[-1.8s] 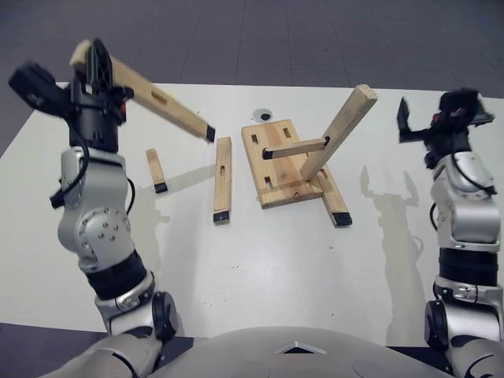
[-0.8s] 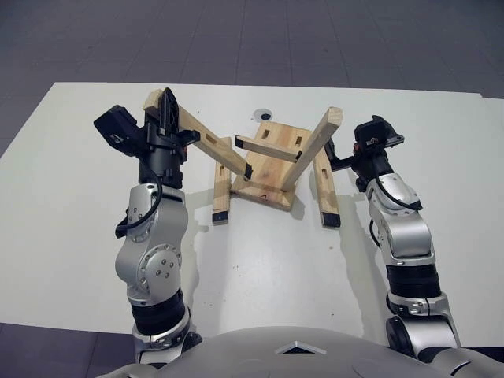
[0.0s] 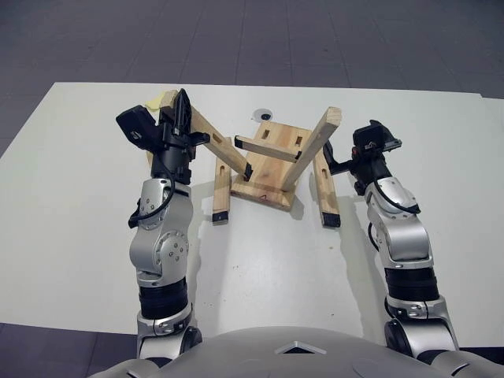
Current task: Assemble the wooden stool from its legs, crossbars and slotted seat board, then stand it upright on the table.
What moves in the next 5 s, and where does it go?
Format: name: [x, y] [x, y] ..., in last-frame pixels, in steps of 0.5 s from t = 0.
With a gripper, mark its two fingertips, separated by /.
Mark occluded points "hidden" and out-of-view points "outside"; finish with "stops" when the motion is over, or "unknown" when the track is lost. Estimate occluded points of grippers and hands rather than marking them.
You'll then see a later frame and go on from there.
slotted wooden seat board: [272, 165] [272, 165] [272, 164] [272, 163] [272, 163] [273, 163] [276, 164] [283, 166] [290, 168] stops
wooden stool leg: [311, 148] [310, 148] [311, 147] [312, 146] [311, 146] [313, 147] [318, 148] [328, 153] [340, 158] [351, 156] [347, 154]
wooden stool leg: [206, 135] [210, 135] [217, 133] [224, 133] [228, 135] [229, 136] [234, 137] [244, 138] [254, 143] [262, 150] [259, 147]
short wooden crossbar: [268, 149] [267, 149] [268, 148] [269, 147] [269, 148] [270, 150] [276, 152] [285, 156] [296, 160] [304, 163] [300, 161]
left gripper: [173, 96]/[184, 89] [184, 94]/[194, 87] [194, 92]/[206, 86] [206, 91]/[218, 86] [213, 94]/[226, 91] [214, 97]/[227, 93] [220, 103]/[237, 101] [231, 118]/[259, 121] [246, 121]/[286, 132] [261, 86]/[313, 101] [227, 48]/[285, 55]
right gripper: [325, 139]/[372, 120] [336, 143]/[385, 133] [362, 72]/[424, 69] [368, 9]/[443, 10] [271, 47]/[334, 37] [249, 122]/[274, 100] [286, 105]/[312, 90] [363, 47]/[414, 40] [423, 0]/[495, 0] [406, 8]/[479, 6] [400, 26]/[471, 25]

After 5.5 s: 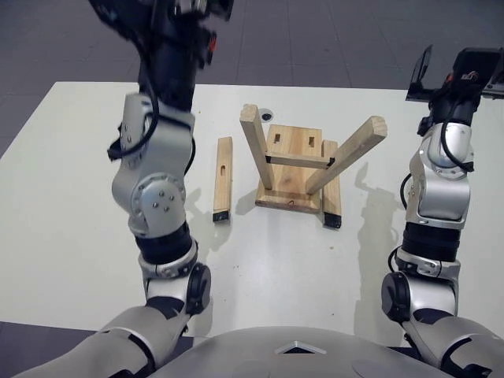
wooden stool leg: [346, 154] [346, 154] [351, 154] [346, 154] [343, 153] [347, 152] [343, 155] [335, 159] [326, 163] [347, 140] [354, 126]
wooden stool leg: [257, 146] [257, 145] [263, 144] [259, 144] [257, 144] [260, 148] [257, 148] [251, 145] [244, 142] [274, 149] [292, 152]
short wooden crossbar: [299, 161] [300, 160] [304, 159] [300, 159] [298, 159] [301, 160] [297, 162] [290, 162] [284, 162] [308, 153] [321, 147]
wooden stool leg: [331, 184] [331, 184] [332, 184] [331, 184] [330, 184] [331, 184] [330, 184] [329, 184] [329, 184] [341, 186] [351, 184]
left gripper: [161, 0]/[224, 0] [255, 28]/[312, 32] [219, 28]/[277, 20] [144, 77]/[201, 74] [172, 121]/[227, 121] [162, 132]/[215, 129] [157, 141]/[205, 135] [129, 141]/[173, 123] [101, 140]/[141, 112] [107, 138]/[147, 111] [110, 138]/[151, 112]
right gripper: [432, 45]/[500, 50] [427, 56]/[495, 61] [428, 73]/[488, 75] [429, 91]/[477, 96] [372, 114]/[435, 111] [390, 136]/[452, 135] [386, 140]/[443, 139] [373, 127]/[417, 116] [361, 114]/[392, 93] [363, 100]/[404, 76] [331, 144]/[365, 105]

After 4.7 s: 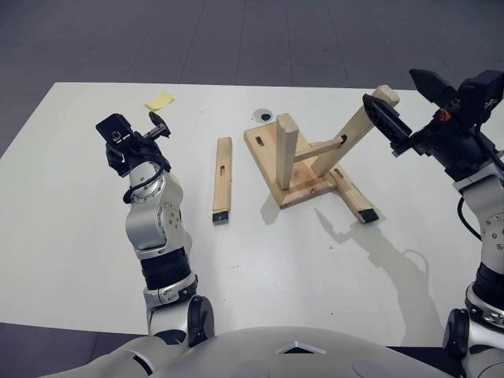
slotted wooden seat board: [289, 161] [287, 161] [290, 155] [295, 150] [298, 148] [303, 149] [303, 148] [303, 148] [302, 147] [292, 156] [290, 158]
wooden stool leg: [355, 131] [354, 124] [361, 116] [361, 105] [365, 102] [367, 96] [367, 94] [367, 95] [367, 95] [344, 89] [335, 86]
wooden stool leg: [286, 151] [295, 153] [309, 139] [324, 137] [328, 135] [344, 133] [352, 131] [351, 131] [349, 132] [357, 132] [361, 128]
short wooden crossbar: [317, 150] [322, 146] [333, 135] [341, 125] [346, 120] hidden hidden hidden hidden [346, 116] [343, 115]
wooden stool leg: [346, 187] [353, 182] [358, 178] [361, 165] stops
left gripper: [110, 138]/[151, 112] [110, 138]/[150, 112] [118, 137]/[160, 112] [118, 137]/[160, 112] [100, 128]/[141, 98] [103, 128]/[145, 99] [110, 130]/[152, 103] [118, 136]/[160, 111] [123, 140]/[164, 116] [124, 141]/[165, 117] [126, 145]/[167, 121]
right gripper: [364, 95]/[410, 70] [315, 168]/[342, 123] [299, 127]/[339, 86] [314, 41]/[365, 8] [220, 143]/[255, 115] [244, 133]/[278, 106] [237, 146]/[266, 120] [243, 155]/[266, 125] [242, 160]/[263, 128] [260, 209]/[269, 173] [257, 208]/[270, 178]

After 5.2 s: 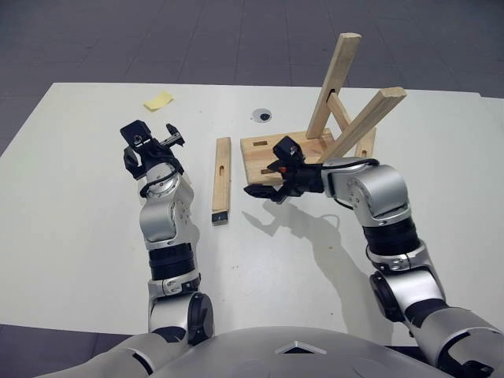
slotted wooden seat board: [290, 158] [289, 158] [288, 161] [285, 169] [282, 177] [272, 174] stops
wooden stool leg: [335, 86] [334, 86] [326, 89] [288, 94] [250, 99] [285, 90] [267, 91] stops
wooden stool leg: [361, 128] [361, 129] [356, 127] [338, 113] [320, 98] [341, 120] [332, 107] stops
short wooden crossbar: [343, 115] [342, 115] [335, 116] [310, 112] [284, 109] [308, 113] [297, 109] stops
wooden stool leg: [223, 180] [223, 180] [222, 181] [215, 182] [208, 184] stops
short wooden crossbar: hidden hidden hidden hidden [157, 171] [157, 171] hidden hidden [150, 172] [149, 124] [147, 44]
left gripper: [127, 147]/[168, 124] [129, 149]/[170, 126] [131, 153]/[171, 130] [127, 157]/[167, 134] [123, 161]/[163, 138] [120, 159]/[161, 138] [128, 154]/[170, 135] [134, 161]/[165, 150] [141, 168]/[159, 166] [142, 120]/[158, 120] [139, 34]/[160, 34]
right gripper: [244, 189]/[268, 166] [242, 192]/[264, 170] [247, 195]/[265, 174] [273, 182]/[287, 192] [298, 169]/[309, 209] [304, 189]/[319, 147] [314, 174]/[331, 132] [311, 157]/[339, 122] [307, 139]/[346, 113] [344, 93]/[385, 76] [408, 26]/[445, 22]

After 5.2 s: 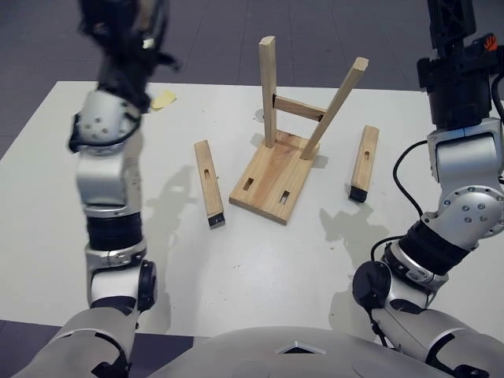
short wooden crossbar: [146, 12] [304, 26] [309, 33] [312, 35] [313, 39] hidden [395, 132] [391, 140] [399, 140] [400, 143] [397, 139]
left gripper: [138, 0]/[161, 0] [289, 20]/[307, 40] [298, 28]/[313, 49] [296, 31]/[312, 53] [279, 38]/[304, 64] [222, 60]/[269, 77] [142, 88]/[191, 72] [145, 92]/[194, 76] [147, 93]/[195, 77] [146, 90]/[195, 75] [138, 75]/[190, 60]
right gripper: [433, 0]/[469, 0] [333, 0]/[368, 0] [311, 1]/[330, 0] [322, 4]/[335, 0] [324, 4]/[338, 0] outside [409, 119]/[416, 113] [406, 128]/[412, 123] [415, 129]/[422, 124] [414, 132]/[421, 126] [407, 126]/[415, 119]

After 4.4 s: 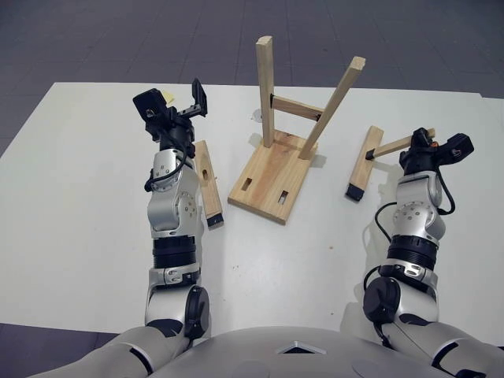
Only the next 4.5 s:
wooden stool leg: [267, 91] [267, 91] [267, 91] [267, 91] [267, 91] [267, 91] [267, 91] [267, 91] [264, 92] [249, 95]
wooden stool leg: [332, 107] [332, 107] [332, 107] [332, 107] [332, 107] [332, 107] [332, 107] [332, 107] [330, 106] [316, 98]
short wooden crossbar: [297, 109] [297, 109] [297, 109] [297, 109] [297, 109] [297, 109] [297, 109] [297, 109] [294, 108] [282, 105]
wooden stool leg: [365, 163] [369, 163] [361, 165] [361, 170] [361, 173] stops
short wooden crossbar: [400, 144] [400, 139] [386, 139] [377, 144] [376, 148] stops
left gripper: [147, 94]/[196, 78] [139, 77]/[191, 62] [134, 68]/[187, 54] [131, 61]/[187, 46] [131, 61]/[187, 47] [131, 61]/[187, 47] [132, 63]/[186, 49] [133, 65]/[186, 51] stops
right gripper: [415, 134]/[422, 128] [411, 126]/[419, 119] [391, 124]/[399, 117] [380, 128]/[389, 126] [371, 146]/[381, 145] [362, 165]/[373, 165] [364, 141]/[390, 141] [367, 106]/[412, 107] [371, 75]/[432, 77] [374, 59]/[439, 63]

